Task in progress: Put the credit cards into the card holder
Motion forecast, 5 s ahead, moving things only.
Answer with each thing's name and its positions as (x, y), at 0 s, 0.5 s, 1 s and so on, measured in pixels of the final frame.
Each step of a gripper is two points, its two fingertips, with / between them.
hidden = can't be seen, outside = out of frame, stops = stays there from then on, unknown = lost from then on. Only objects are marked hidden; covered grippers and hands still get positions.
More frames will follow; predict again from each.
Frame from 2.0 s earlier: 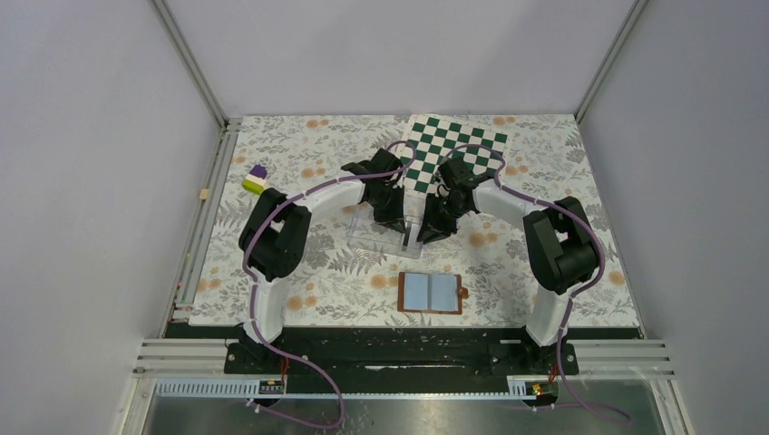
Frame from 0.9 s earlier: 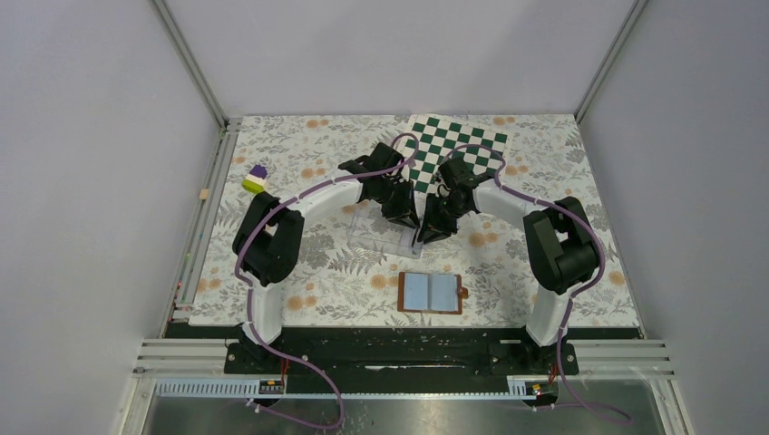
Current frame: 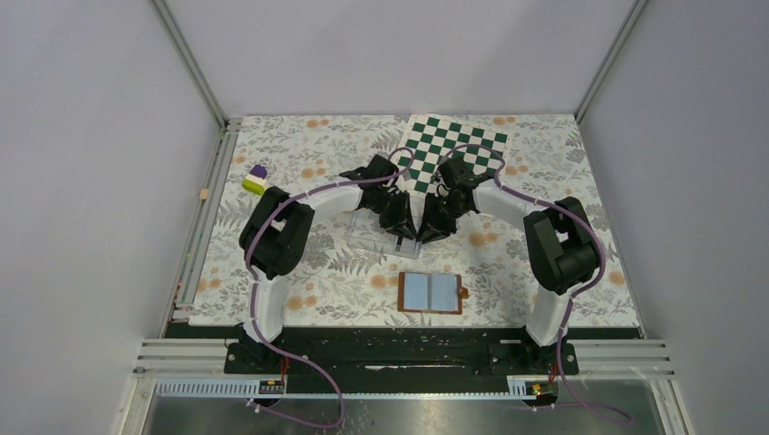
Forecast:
robot's left gripper: (414, 237)/(417, 236) (410, 238)/(415, 236) (397, 215)/(403, 214) (387, 229)/(394, 227) (390, 235)/(396, 233) (397, 234)/(398, 234) (402, 233)/(404, 232) (409, 238)/(410, 238) (420, 240)/(421, 240) (410, 214)/(410, 214) (399, 238)/(399, 238)
robot's right gripper: (417, 240)/(422, 241) (416, 239)/(421, 241) (420, 231)/(427, 232) (408, 233)/(408, 233) (409, 244)/(409, 244) (410, 247)/(410, 247) (411, 249)/(411, 249) (411, 250)/(411, 250) (422, 230)/(423, 230) (432, 213)/(449, 214) (424, 224)/(434, 229)

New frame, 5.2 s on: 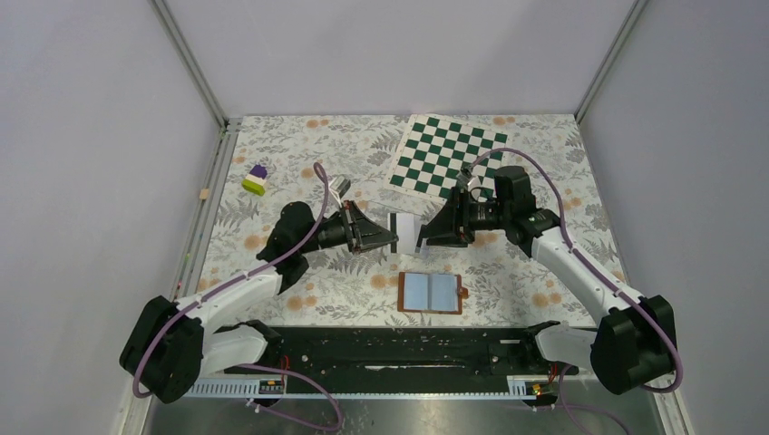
silver card with black stripe: (405, 232) (405, 235) (408, 238) (433, 273) (444, 287) (442, 287) (440, 286) (437, 288) (434, 290) stops
robot's left gripper: (398, 236)/(398, 236) (399, 237)/(399, 237) (399, 242)/(400, 237) (385, 273)/(392, 268) (390, 293)/(393, 291) (396, 295)/(397, 294) stops
robot's right gripper: (420, 233)/(426, 240) (411, 230)/(413, 235) (407, 238)/(407, 238) (444, 290)/(444, 290) (443, 284)/(443, 284) (438, 278)/(438, 278) (440, 284)/(440, 284) (436, 288)/(436, 288) stops

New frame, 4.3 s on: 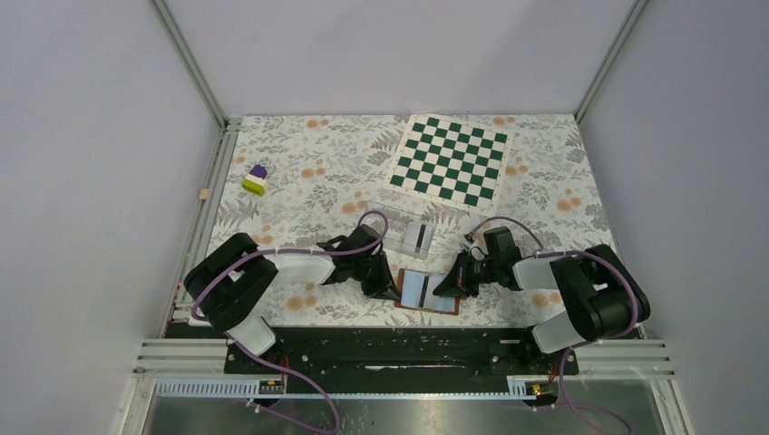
silver card with black stripe: (434, 292) (431, 291) (428, 289) (425, 287) (423, 286) (423, 286) (421, 287) (417, 290) (426, 295) (436, 299) (438, 300)
brown leather card holder: (428, 292) (427, 291) (426, 290) (425, 289) (425, 288) (425, 288) (426, 290) (427, 292) (437, 294) (447, 297) (450, 301)
robot's left gripper: (400, 297)/(401, 297) (401, 297)/(402, 297) (396, 291)/(399, 291) (396, 290)/(399, 290) (396, 290)/(398, 290) (387, 284)/(390, 284) (390, 283)/(393, 282) (392, 285)/(395, 285) (392, 289)/(401, 285) (413, 291)/(421, 285) (426, 284)/(431, 280)
robot's right gripper: (434, 293)/(434, 293) (432, 290)/(432, 290) (430, 289)/(430, 289) (427, 288)/(427, 288) (421, 283)/(426, 286) (428, 277)/(442, 283) (423, 284)/(428, 286) (418, 289)/(422, 291) (427, 293)/(440, 295) (444, 298)/(444, 298) (442, 301)/(442, 301)

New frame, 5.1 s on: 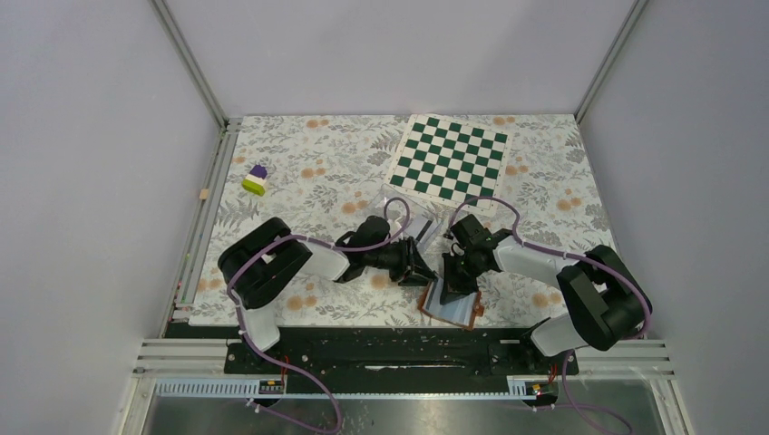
silver card with black stripe: (439, 300) (424, 297) (406, 290) hidden hidden hidden hidden hidden hidden hidden hidden
brown leather card holder: (451, 303) (437, 300) (412, 292) (396, 290) (400, 293) (405, 296) (411, 302) (418, 308) stops
robot's left gripper: (432, 283)/(437, 279) (428, 288)/(428, 288) (394, 276)/(394, 276) (380, 274)/(381, 274) (387, 277)/(398, 279) (403, 282)/(415, 282) (408, 286)/(420, 285) (417, 291)/(429, 290) (430, 299)/(443, 296) (436, 298)/(446, 295) (392, 268)/(401, 265)
robot's right gripper: (441, 301)/(441, 301) (440, 301)/(440, 301) (436, 290)/(438, 290) (430, 289)/(432, 290) (425, 290)/(429, 290) (418, 286)/(428, 288) (421, 300)/(425, 301) (430, 307)/(435, 309) (433, 307)/(438, 308) (441, 309)/(448, 310) (435, 304)/(439, 305)

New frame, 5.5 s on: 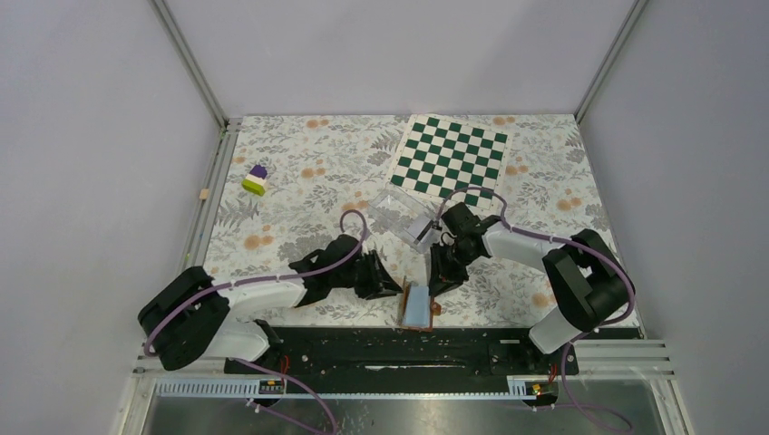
robot's left gripper: (397, 291)/(401, 289) (419, 299)/(424, 297) (423, 303)/(426, 302) (428, 298)/(434, 296) (436, 310)/(442, 309) (437, 310)/(438, 310) (435, 308)/(435, 308) (429, 305)/(429, 305) (426, 303)/(427, 303) stops
robot's right gripper: (429, 293)/(433, 293) (436, 307)/(441, 307) (442, 312)/(447, 313) (432, 300)/(437, 300) (432, 302)/(437, 302) (432, 302)/(436, 302) (431, 301)/(437, 302) (430, 300)/(438, 301) (434, 297)/(441, 297) (434, 296)/(434, 296) (435, 300)/(435, 300)

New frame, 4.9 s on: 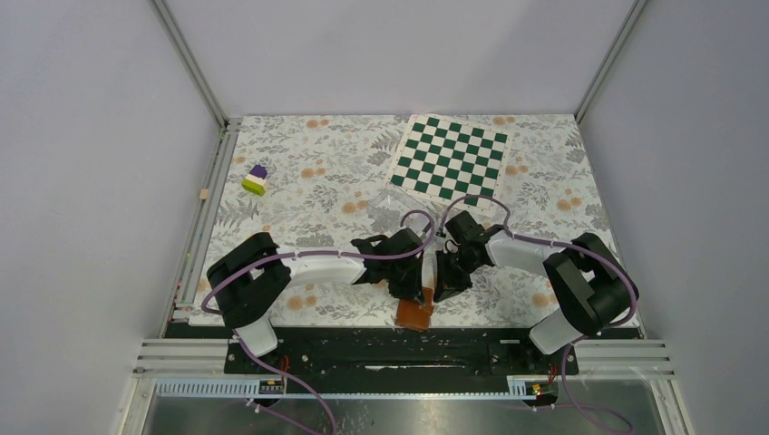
brown leather card holder: (415, 309) (413, 308) (410, 309) (408, 311) (407, 312) (403, 314) (398, 315) stops
robot's left gripper: (422, 300)/(423, 300) (420, 299)/(421, 300) (419, 300)/(419, 300) (415, 300)/(415, 300) (417, 299)/(417, 299) (412, 307)/(413, 307) (406, 308)/(406, 308) (404, 308)/(404, 308) (397, 307)/(399, 307) (396, 307)/(399, 308) (403, 308)/(403, 308)
robot's right gripper: (435, 299)/(435, 299) (433, 293)/(433, 293) (425, 292)/(425, 292) (421, 294)/(421, 294) (421, 289)/(428, 290) (418, 290)/(429, 293) (416, 295)/(417, 295) (408, 302)/(408, 302) stops

